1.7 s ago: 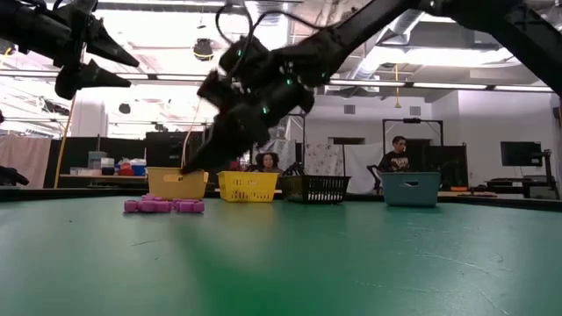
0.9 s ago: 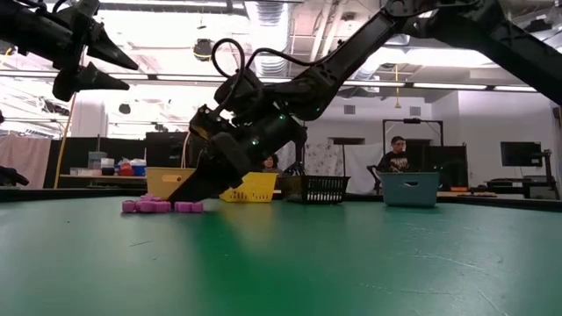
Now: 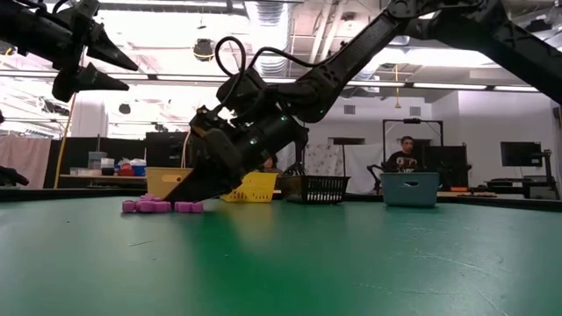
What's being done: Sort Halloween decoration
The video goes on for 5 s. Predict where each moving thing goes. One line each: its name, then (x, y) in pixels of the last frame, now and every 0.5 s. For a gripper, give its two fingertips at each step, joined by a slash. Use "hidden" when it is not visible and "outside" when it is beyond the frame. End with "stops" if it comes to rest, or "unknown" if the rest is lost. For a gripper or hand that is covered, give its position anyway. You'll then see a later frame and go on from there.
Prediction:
purple toy bone: (181, 202) (184, 186) (185, 164) (186, 133) (222, 142) (239, 153) (243, 165) hidden hidden hidden hidden
robot's right gripper: (185, 265)/(186, 264) (171, 206)/(172, 208) (179, 167)/(181, 169) (175, 121)/(176, 123) (208, 125)/(210, 127) (240, 158)/(243, 159) (239, 159)/(244, 160) (215, 143)/(223, 149) (175, 132)/(183, 134) (146, 140)/(159, 146) (143, 166)/(160, 171)

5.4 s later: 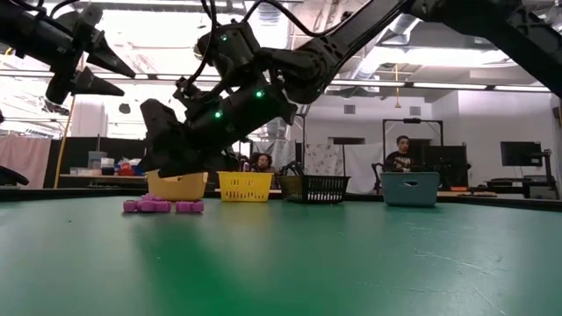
purple toy bone: (152, 198) (152, 198) (152, 198) (154, 176) (156, 154) (167, 135) (213, 126) (238, 132) (242, 152) (244, 162) hidden
robot's left gripper: (125, 92)/(135, 75) (124, 95)/(134, 79) (123, 98)/(133, 81) stops
robot's right gripper: (144, 169)/(162, 174) (146, 200)/(165, 204) (155, 208)/(166, 209) (157, 203)/(158, 203) (148, 163)/(148, 163) (168, 133)/(169, 133) (212, 116)/(213, 116) (240, 123)/(241, 123) (240, 149)/(240, 150) (242, 157)/(247, 160) (214, 98)/(214, 106)

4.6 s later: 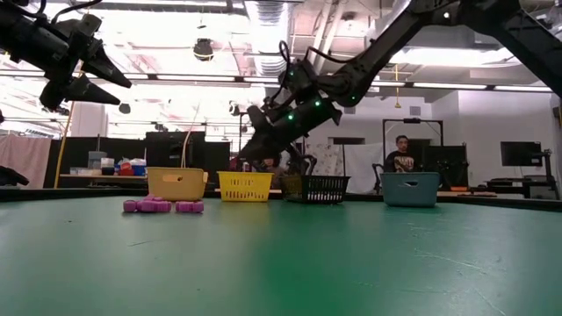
robot's right gripper: (241, 156)/(246, 160) (219, 78)/(219, 87) (308, 17)/(307, 25) (298, 73)/(299, 80) (217, 156)/(223, 161) (180, 181)/(188, 182) (184, 182)/(192, 183) (185, 184)/(193, 187) (158, 148)/(175, 159) (172, 201)/(194, 202) (176, 273)/(201, 262)

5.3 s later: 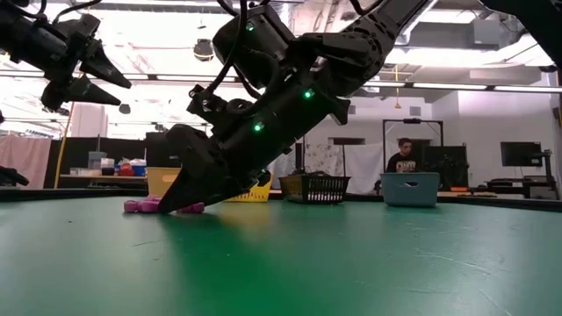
purple toy bone: (190, 207) (191, 207) (193, 205) (196, 191) (177, 143) (215, 122) (240, 135) (246, 154) (246, 155) hidden hidden
robot's right gripper: (181, 280)/(203, 269) (189, 275)/(198, 270) (184, 250)/(191, 248) (189, 195)/(195, 195) (172, 147)/(178, 147) (200, 117)/(204, 118) (237, 142)/(240, 143) (243, 154)/(247, 156) (226, 135)/(232, 142) (186, 118)/(192, 127) (189, 142)/(202, 148)

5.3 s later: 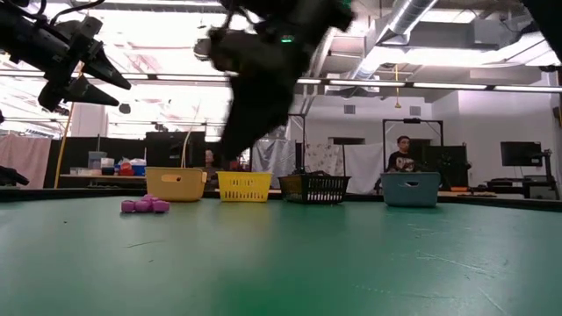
purple toy bone: (160, 206) (160, 206) (160, 206) (161, 206) (165, 205) (165, 205) (164, 205) (165, 205) (169, 205) hidden (176, 203)
robot's left gripper: (119, 102)/(130, 87) (119, 120)/(133, 105) (120, 126)/(133, 111) (126, 120)/(137, 103) stops
robot's right gripper: (221, 148)/(230, 154) (283, 109)/(292, 123) (202, 144)/(218, 151) (150, 189)/(173, 190) (175, 198)/(198, 198) (161, 165)/(185, 172) (164, 179)/(190, 185) (166, 201)/(192, 205) (173, 212)/(196, 213) (172, 210)/(191, 210) (182, 214)/(188, 214)

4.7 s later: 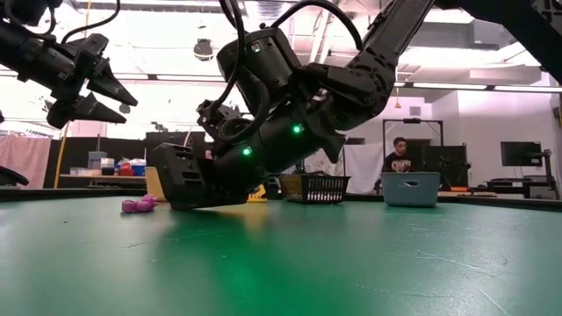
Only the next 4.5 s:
purple toy bone: hidden (176, 203) (178, 163) hidden hidden hidden hidden hidden hidden hidden
robot's right gripper: (178, 214)/(191, 214) (179, 208)/(184, 209) (180, 172)/(184, 173) (217, 115)/(220, 116) (246, 141)/(249, 141) (244, 146)/(250, 147) (241, 147)/(250, 151) (183, 109)/(191, 114) (160, 133)/(163, 133) (141, 162)/(144, 160)

